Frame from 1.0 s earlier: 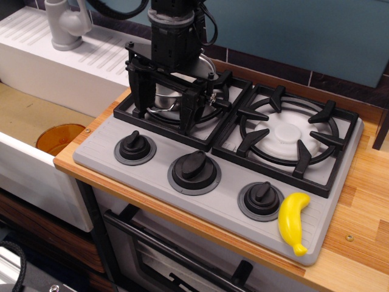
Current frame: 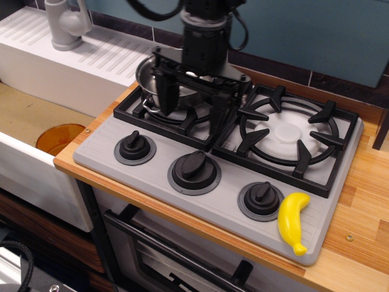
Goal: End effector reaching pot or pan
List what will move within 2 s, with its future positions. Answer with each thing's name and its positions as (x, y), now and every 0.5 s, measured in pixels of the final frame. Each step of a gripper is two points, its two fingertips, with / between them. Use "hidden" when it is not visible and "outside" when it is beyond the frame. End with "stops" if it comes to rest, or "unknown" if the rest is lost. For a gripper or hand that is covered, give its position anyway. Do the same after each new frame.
black robot gripper: (167, 115)/(213, 134) (184, 102)/(231, 120) (193, 86)/(239, 103) (176, 79)/(217, 94) (188, 92)/(229, 106)

